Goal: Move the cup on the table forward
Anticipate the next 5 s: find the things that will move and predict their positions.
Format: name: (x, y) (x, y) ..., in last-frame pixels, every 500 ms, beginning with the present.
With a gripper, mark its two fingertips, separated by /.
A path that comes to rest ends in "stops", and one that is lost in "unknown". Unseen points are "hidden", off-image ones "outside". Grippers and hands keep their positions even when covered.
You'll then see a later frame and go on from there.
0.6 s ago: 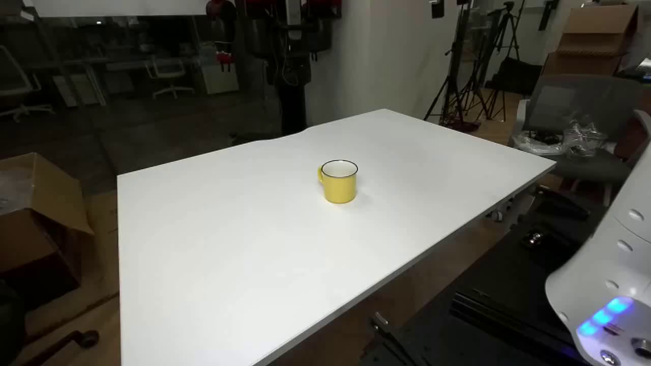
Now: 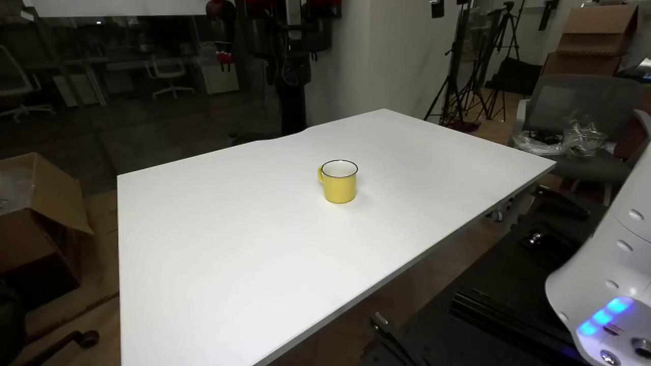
gripper: outside/(448, 7) outside/(448, 7) (424, 14)/(406, 21) (420, 21)/(403, 28) (382, 79)/(366, 84) (374, 105)/(359, 113) (361, 120)/(344, 135) (356, 135)/(340, 151) (348, 155)/(333, 172) (343, 158)/(330, 176) (352, 156)/(340, 174)

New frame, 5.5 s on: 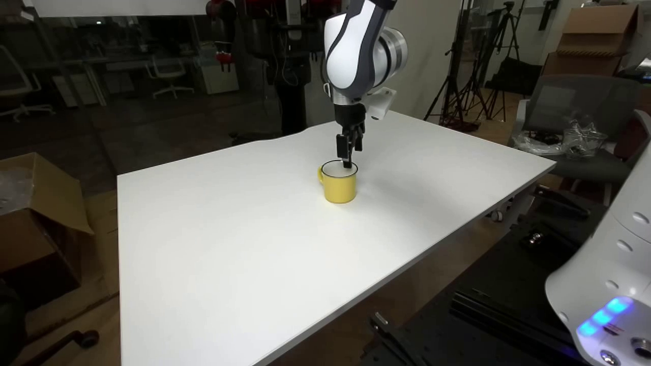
yellow mug: (339, 181) (339, 181) (337, 180) (332, 179) (331, 179) (328, 175) (324, 161) (323, 153) stops
gripper: (360, 157)/(349, 174) (355, 160)/(345, 177) (348, 168)/(342, 178) (338, 176)/(337, 178) (337, 177)/(336, 179) (335, 174)/(334, 176) (332, 158)/(331, 159) (336, 152)/(334, 153) (333, 149)/(329, 151) (335, 143)/(322, 149) (325, 126)/(307, 134)

